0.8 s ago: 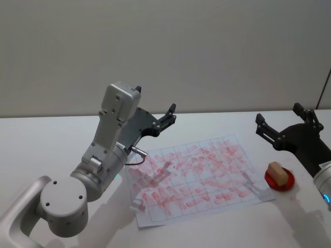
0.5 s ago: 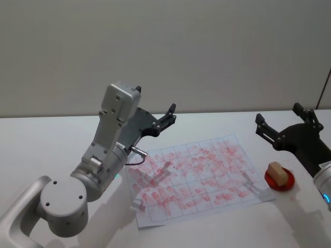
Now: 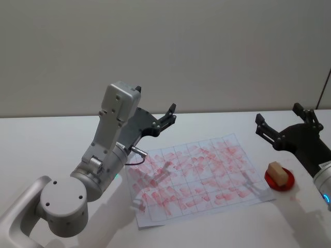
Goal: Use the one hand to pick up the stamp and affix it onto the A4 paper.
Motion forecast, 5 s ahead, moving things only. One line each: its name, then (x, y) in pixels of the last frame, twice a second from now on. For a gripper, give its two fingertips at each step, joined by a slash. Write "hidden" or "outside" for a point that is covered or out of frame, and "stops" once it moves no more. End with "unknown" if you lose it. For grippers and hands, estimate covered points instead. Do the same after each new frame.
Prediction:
wooden block stamp: (278, 174) (278, 174) (278, 174) (278, 174) (278, 174) (278, 174) (278, 174) (278, 174) (274, 167) (267, 157) (254, 155)
robot's right gripper: (258, 118)/(293, 108) (261, 120)/(296, 110) (290, 143)/(327, 135) (290, 169)/(326, 161) (283, 179)/(317, 171) (273, 177)/(304, 167) (264, 176)/(293, 165) (268, 172)/(283, 166) (272, 171)/(278, 168) (269, 162)/(275, 159) (247, 144)/(253, 141)

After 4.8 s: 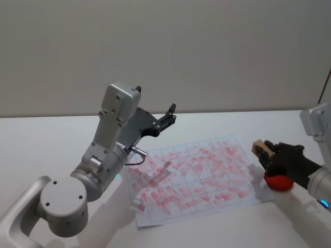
wooden block stamp: (263, 151) (241, 161) (220, 171) (219, 180) (218, 179) (238, 169) (259, 158) (279, 152) (287, 160) (287, 166) (284, 169)
grid paper with red marks: (192, 179) (192, 179) (192, 179) (192, 179) (190, 178) (190, 176) (191, 174) stops
robot's right gripper: (258, 150)/(265, 146) (230, 148)/(235, 144) (216, 171)/(221, 167) (215, 180)/(219, 176) (213, 179)/(217, 175) (217, 159)/(222, 155) (243, 142)/(249, 137) (276, 151)/(283, 148) (284, 159)/(291, 156) (281, 165)/(288, 161) (277, 167)/(287, 162)

